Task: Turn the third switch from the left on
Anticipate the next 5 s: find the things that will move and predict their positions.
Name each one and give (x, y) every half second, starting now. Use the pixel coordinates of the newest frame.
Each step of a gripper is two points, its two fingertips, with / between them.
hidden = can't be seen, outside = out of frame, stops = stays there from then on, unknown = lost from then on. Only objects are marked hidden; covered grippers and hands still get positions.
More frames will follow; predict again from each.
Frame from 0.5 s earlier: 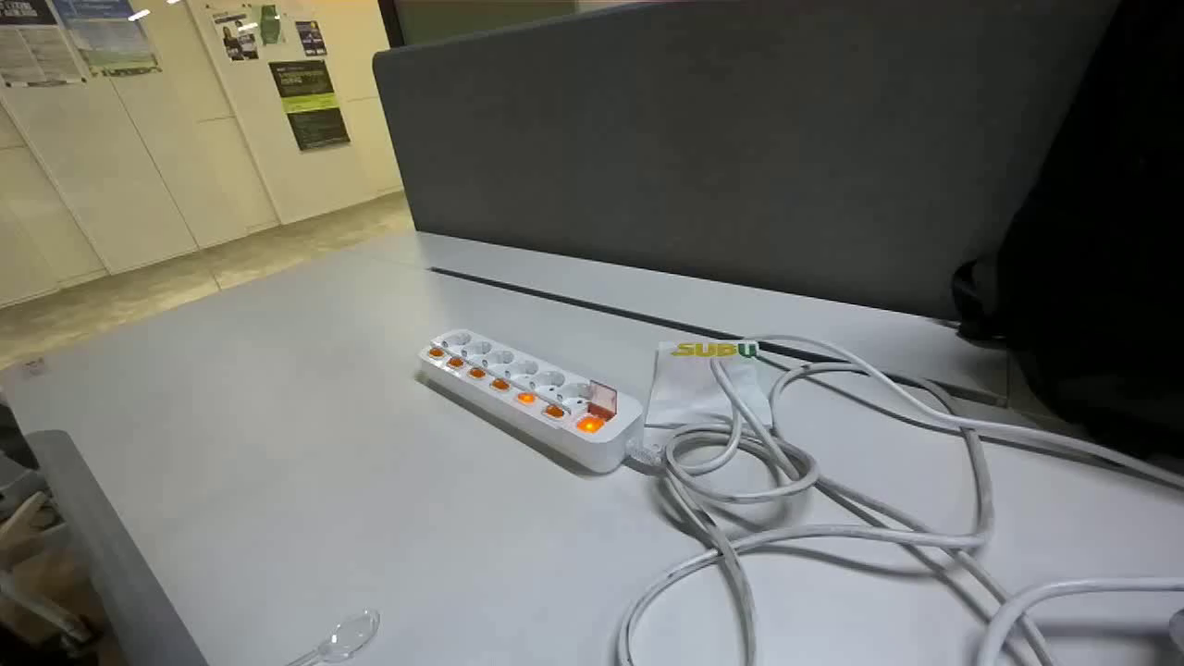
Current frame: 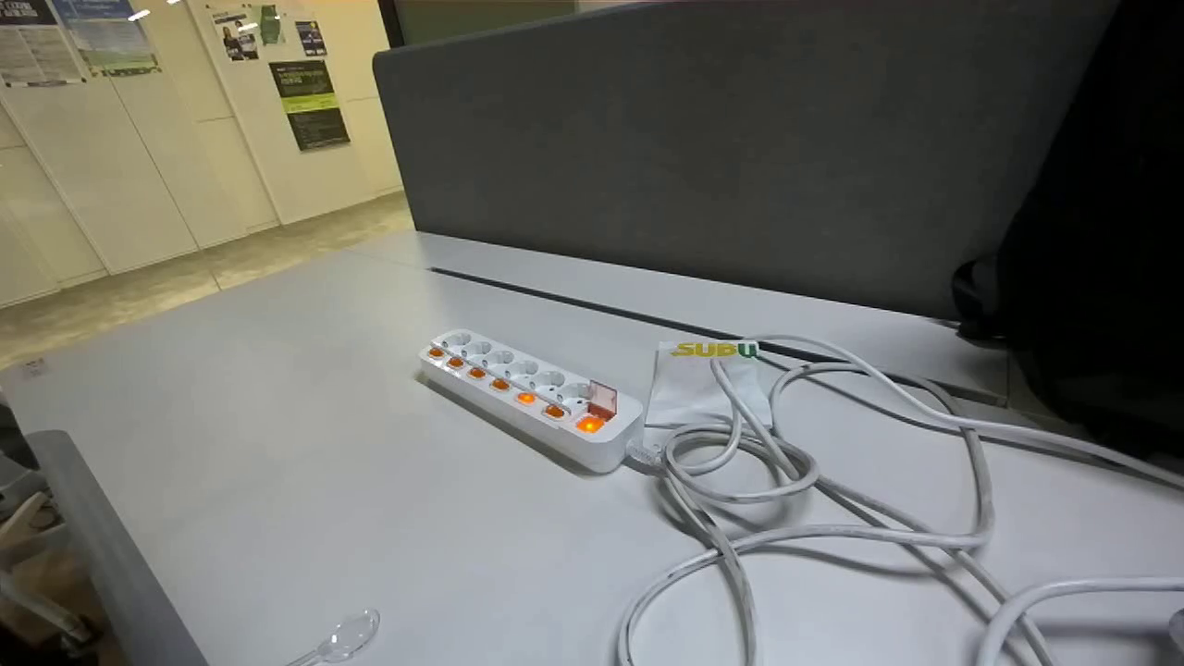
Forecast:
black robot gripper: outside outside outside (503, 228)/(557, 229) (473, 277)/(492, 278) (450, 300)/(455, 302) (451, 312)/(456, 314) (458, 324)/(463, 325) (464, 335)/(469, 337) (466, 347)/(471, 348) (468, 358)/(473, 360)

